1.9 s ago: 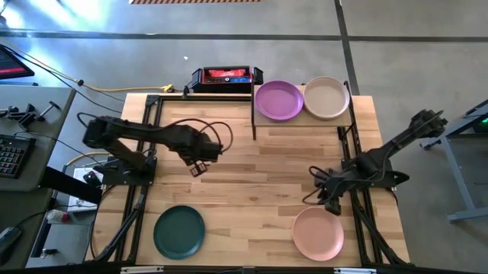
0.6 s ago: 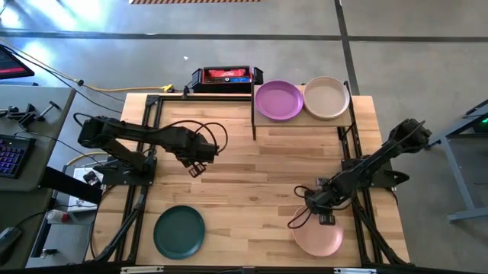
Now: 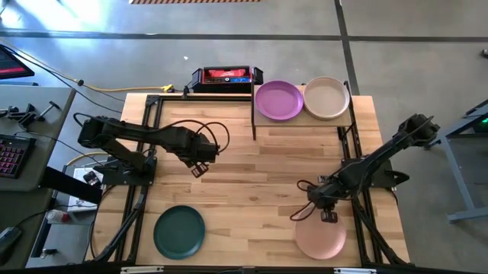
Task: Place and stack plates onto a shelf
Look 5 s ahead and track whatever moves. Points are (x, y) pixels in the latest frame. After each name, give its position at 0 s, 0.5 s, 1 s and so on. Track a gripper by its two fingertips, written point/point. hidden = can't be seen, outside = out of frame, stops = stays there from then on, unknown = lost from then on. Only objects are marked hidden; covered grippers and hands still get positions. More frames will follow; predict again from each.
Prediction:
pink plate: (320, 234) (303, 213) (288, 169) (281, 122) (279, 96) stops
robot's left gripper: (190, 155)/(192, 158) (193, 155)/(195, 158) (199, 155)/(201, 158) (200, 155)/(202, 158) (200, 155)/(202, 158) (200, 155)/(202, 158) (200, 155)/(202, 158) (200, 155)/(202, 158) (203, 155)/(205, 158) (201, 165)/(204, 168) (197, 184)/(198, 188)
robot's right gripper: (319, 208)/(319, 208) (312, 193)/(312, 193) (299, 152)/(299, 152) (302, 103)/(302, 103) (300, 87)/(300, 87) (299, 87)/(299, 87) (299, 87)/(299, 87) (299, 86)/(299, 86) (298, 86)/(301, 86) (301, 102)/(303, 100) (301, 127)/(302, 124)

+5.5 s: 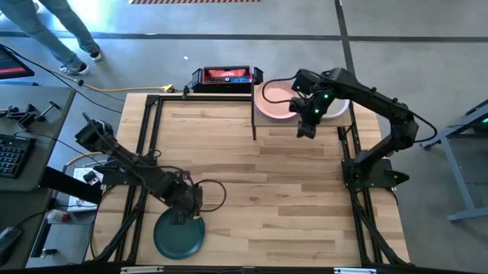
dark green plate: (179, 232) (179, 232) (181, 231) (184, 228) (184, 228) (184, 228) (184, 228) (188, 226) (194, 224) (204, 215) (230, 182)
robot's left gripper: (187, 199)/(187, 203) (184, 205)/(183, 209) (182, 207)/(181, 211) (179, 206)/(179, 210) (178, 207)/(178, 211) (169, 198)/(170, 203) (177, 200)/(178, 208) (177, 202)/(179, 209) (182, 205)/(182, 206) (193, 196)/(193, 196) (213, 167)/(213, 167)
robot's right gripper: (298, 137)/(299, 134) (298, 140)/(299, 136) (298, 140)/(299, 136) (298, 140)/(299, 136) (297, 139)/(298, 136) (296, 138)/(297, 135) (296, 138)/(296, 135) (296, 138)/(296, 135) (296, 136)/(297, 133) (297, 137)/(298, 134) (289, 146)/(290, 142)

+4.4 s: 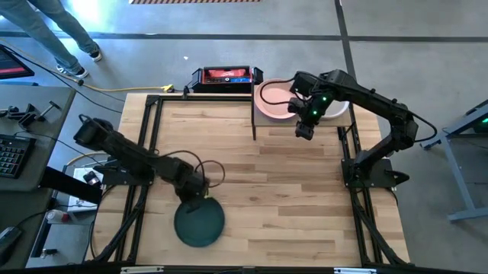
dark green plate: (199, 221) (225, 188) (236, 164) (239, 147) (241, 129) (243, 121) (245, 121) (246, 121) (247, 124) (258, 105) (270, 85)
robot's left gripper: (189, 199)/(189, 199) (209, 175)/(209, 175) (217, 144)/(217, 144) (215, 125)/(215, 125) (218, 115)/(218, 115) (222, 110)/(222, 110) (220, 110)/(220, 110) (223, 111)/(224, 112) (226, 114)/(229, 118) (223, 103)/(226, 108) (223, 103)/(226, 108)
robot's right gripper: (297, 137)/(299, 133) (293, 146)/(294, 142) (278, 140)/(280, 135) (261, 124)/(265, 116) (262, 114)/(268, 105) (261, 114)/(267, 106) (263, 112)/(264, 112) (267, 112)/(267, 112) (266, 113)/(266, 113) (272, 106)/(272, 106) (292, 83)/(292, 83)

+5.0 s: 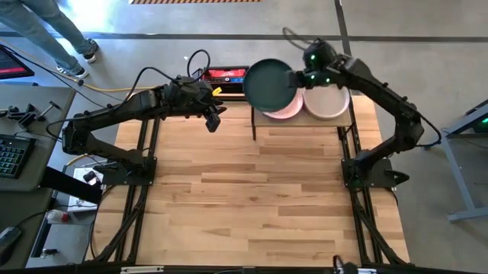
dark green plate: (270, 85) (274, 91) (279, 97) stops
robot's left gripper: (223, 103)/(226, 108) (221, 104)/(224, 109) (221, 105)/(225, 109) (221, 106)/(224, 110) (221, 106)/(224, 110) (221, 106)/(224, 110) (206, 110)/(209, 115) (188, 119)/(190, 124) (183, 128)/(184, 134) (190, 137)/(191, 142) (194, 143)/(194, 148)
robot's right gripper: (292, 83)/(292, 83) (302, 90)/(302, 90) (301, 93)/(301, 93) (300, 92)/(300, 92) (297, 92)/(302, 92) (302, 93)/(308, 93) (296, 100)/(300, 97) (306, 100)/(309, 94) (290, 120)/(292, 116) (295, 138)/(295, 133) (303, 146)/(303, 141)

